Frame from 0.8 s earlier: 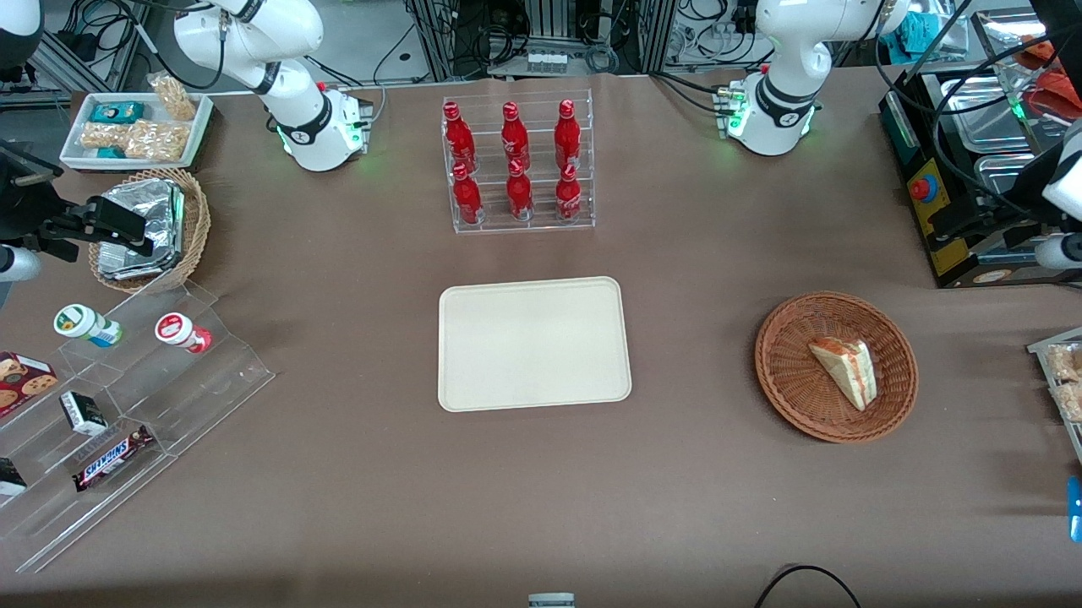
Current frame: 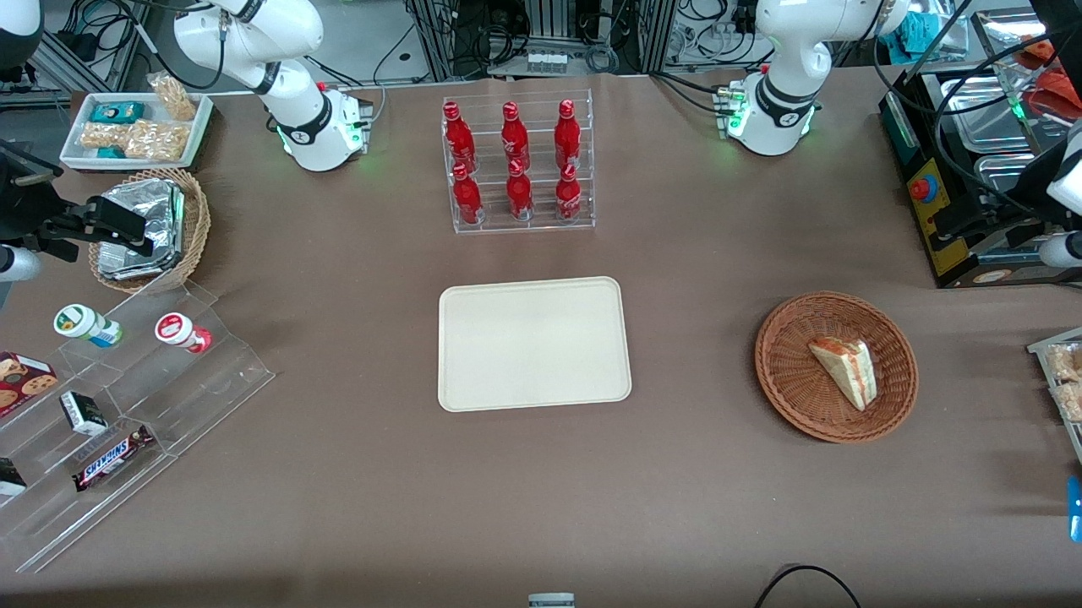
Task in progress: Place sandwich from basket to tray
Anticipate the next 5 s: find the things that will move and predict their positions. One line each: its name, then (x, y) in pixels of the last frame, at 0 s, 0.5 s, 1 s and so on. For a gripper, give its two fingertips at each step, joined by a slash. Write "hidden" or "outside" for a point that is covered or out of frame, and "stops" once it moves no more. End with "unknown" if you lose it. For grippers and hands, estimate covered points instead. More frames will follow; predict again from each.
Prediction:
wedge sandwich: (847, 368) (847, 368) (847, 368) (847, 368) (843, 368) (787, 363) (732, 358) (617, 355) (542, 347) (525, 342) (524, 341)
gripper: (935, 245)/(1005, 241) (906, 260)/(970, 256) (851, 331)/(903, 327) (849, 356)/(891, 338) (838, 372)/(864, 346) (848, 352)/(855, 346) (758, 339)/(766, 337) (607, 337)/(615, 336) (530, 331)/(537, 330) (518, 326)/(532, 323) (501, 322)/(546, 313)

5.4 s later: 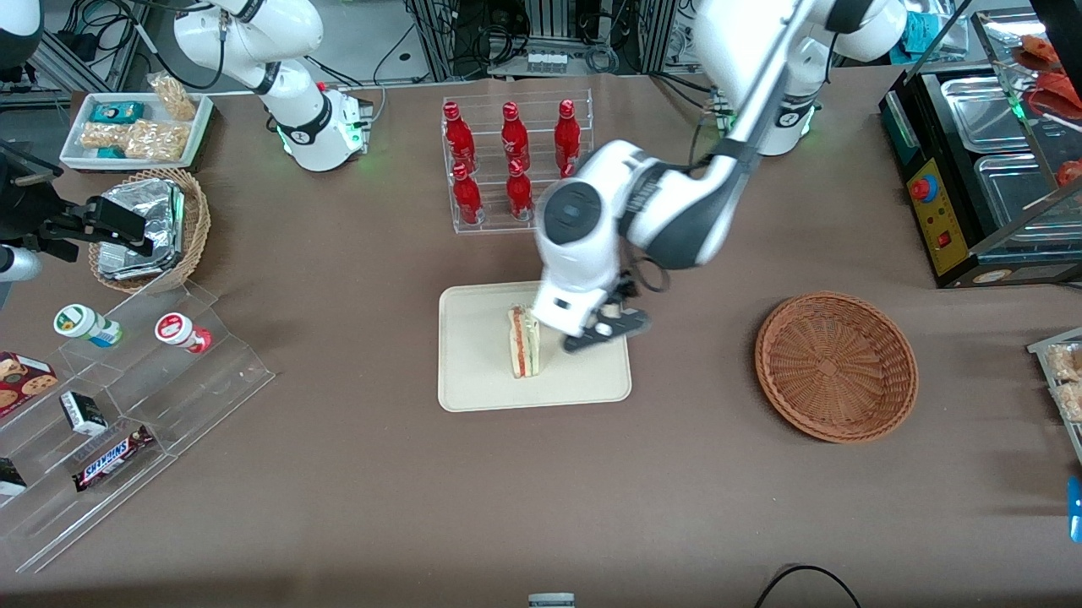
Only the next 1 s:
gripper: (566, 322)/(615, 305) (673, 339)/(726, 326) (769, 297)/(828, 294)

